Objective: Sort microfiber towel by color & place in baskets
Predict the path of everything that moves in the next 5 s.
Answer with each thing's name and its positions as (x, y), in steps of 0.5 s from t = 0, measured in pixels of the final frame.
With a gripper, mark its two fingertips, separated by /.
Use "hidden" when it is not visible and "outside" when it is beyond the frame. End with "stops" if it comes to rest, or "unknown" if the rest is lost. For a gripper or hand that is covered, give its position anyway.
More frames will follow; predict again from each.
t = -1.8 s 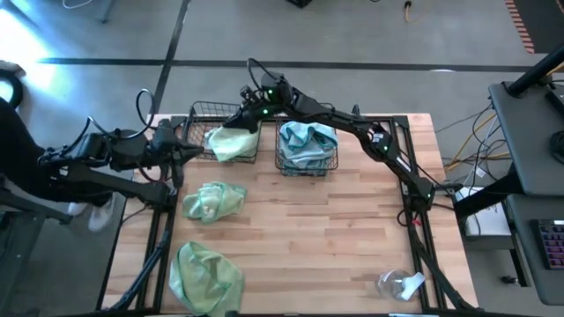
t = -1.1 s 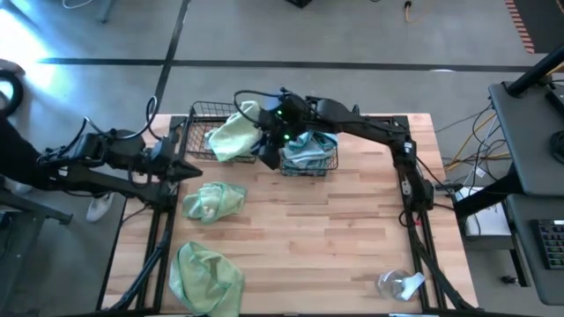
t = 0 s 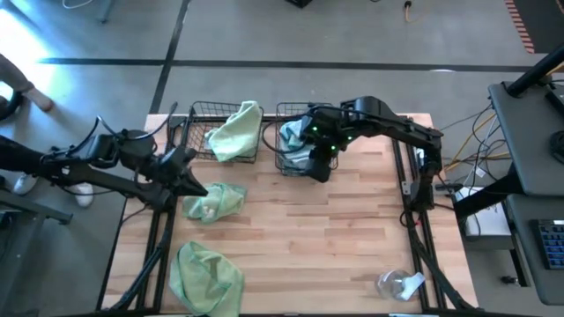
robot's left gripper: (207, 194)/(207, 194) (208, 186)/(208, 186) (201, 175)/(201, 175) (199, 186)/(199, 186) (199, 189)/(199, 189) (203, 193)/(203, 193) (205, 200)/(206, 203) (208, 188)/(209, 197) (212, 191)/(212, 200) (211, 194)/(213, 202) (214, 197)/(216, 205)
robot's right gripper: (309, 162)/(311, 158) (312, 161)/(313, 157) (311, 169)/(313, 165) (312, 175)/(313, 171) stops

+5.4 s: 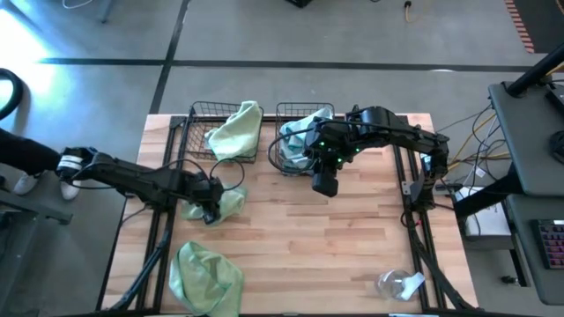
green towel with white tag: (214, 203) (215, 203) (217, 202) (220, 193) (225, 172) (231, 150) (224, 133) (211, 118) (202, 114) (204, 107) (211, 118)
robot's left gripper: (215, 200)/(218, 207) (216, 200)/(219, 207) (220, 203)/(220, 204) (227, 202)/(227, 202) (230, 186)/(230, 187) (231, 151)/(231, 152) (208, 115)/(208, 116) (198, 108)/(198, 109) (191, 105)/(191, 106) (189, 98)/(190, 99) (211, 112)/(211, 112)

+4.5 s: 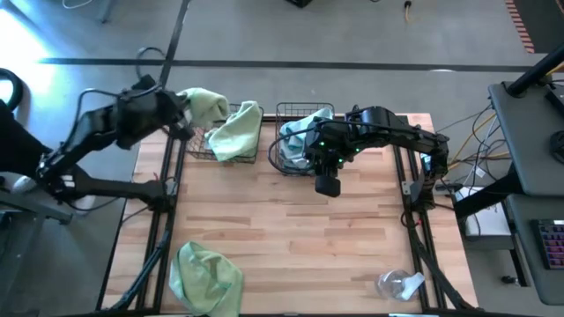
green towel with white tag: (204, 107) (211, 118) (219, 129) stops
robot's left gripper: (189, 98)/(190, 99) (211, 112)/(211, 112) (201, 103)/(204, 108) (198, 115)/(204, 123) (198, 158)/(201, 164) (224, 203)/(226, 211) (215, 240)/(217, 249) (199, 260)/(199, 270) (201, 264)/(202, 274) (202, 274)/(203, 284) (202, 272)/(204, 282)

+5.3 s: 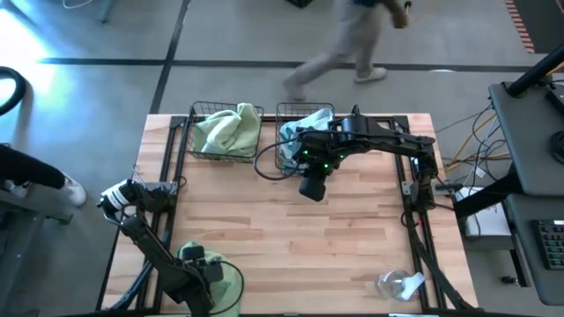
light green towel: (206, 281) (207, 281) (208, 277) (224, 254) (247, 209) (234, 162) (220, 124) (212, 121) (204, 113) (210, 111) (221, 120)
robot's left gripper: (203, 272)/(204, 281) (203, 276)/(204, 278) (203, 273)/(203, 274) (214, 243)/(214, 243) (228, 200)/(228, 200) (232, 153)/(232, 153) (198, 109)/(198, 109) (187, 109)/(188, 110) (184, 102)/(184, 103) (201, 97)/(202, 97) (215, 108)/(216, 108)
robot's right gripper: (306, 181)/(307, 177) (306, 181)/(307, 176) (306, 181)/(307, 176) (306, 181)/(307, 176) (307, 180)/(306, 175) (307, 169)/(307, 164) (300, 165)/(301, 160) (296, 154)/(297, 149) stops

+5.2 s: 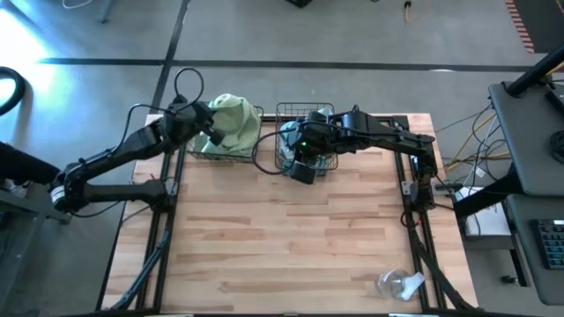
light green towel: (222, 122) (221, 123) (221, 123) (219, 124) (212, 125) (206, 124) stops
robot's left gripper: (214, 110)/(215, 110) (212, 113)/(212, 113) (212, 113)/(212, 113) (205, 108)/(211, 113) (202, 106)/(210, 112) (200, 99)/(208, 106) (205, 110)/(211, 118) (198, 107)/(203, 115) (186, 114)/(191, 121) (189, 132)/(192, 140) (192, 141)/(193, 149)
robot's right gripper: (295, 153)/(296, 149) (295, 153)/(296, 149) (295, 153)/(296, 149) (295, 153)/(296, 149) (296, 154)/(297, 149) (298, 151)/(300, 147) (311, 142)/(312, 137) (325, 136)/(326, 131) (334, 140)/(336, 135) (342, 142)/(344, 137) (350, 150)/(351, 146)

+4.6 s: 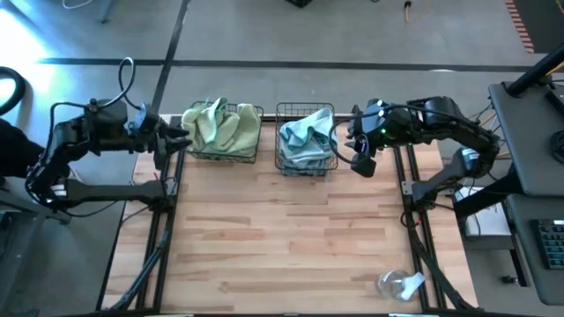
robot's left gripper: (190, 134)/(193, 142) (192, 143)/(193, 152) (200, 151)/(200, 160) (211, 158)/(210, 167) (218, 162)/(217, 171) (217, 164)/(215, 173) (216, 165)/(214, 175) (218, 168)/(216, 177) (218, 169)/(216, 178) (223, 174)/(222, 183) (225, 177)/(223, 185)
robot's right gripper: (345, 144)/(346, 139) (349, 151)/(351, 146) (343, 158)/(345, 154) (337, 162)/(338, 158) (335, 168)/(336, 165) (339, 169)/(341, 166) (345, 168)/(345, 166) (346, 170)/(346, 167) (346, 171)/(347, 169) (346, 174)/(347, 171) (346, 176)/(347, 173)

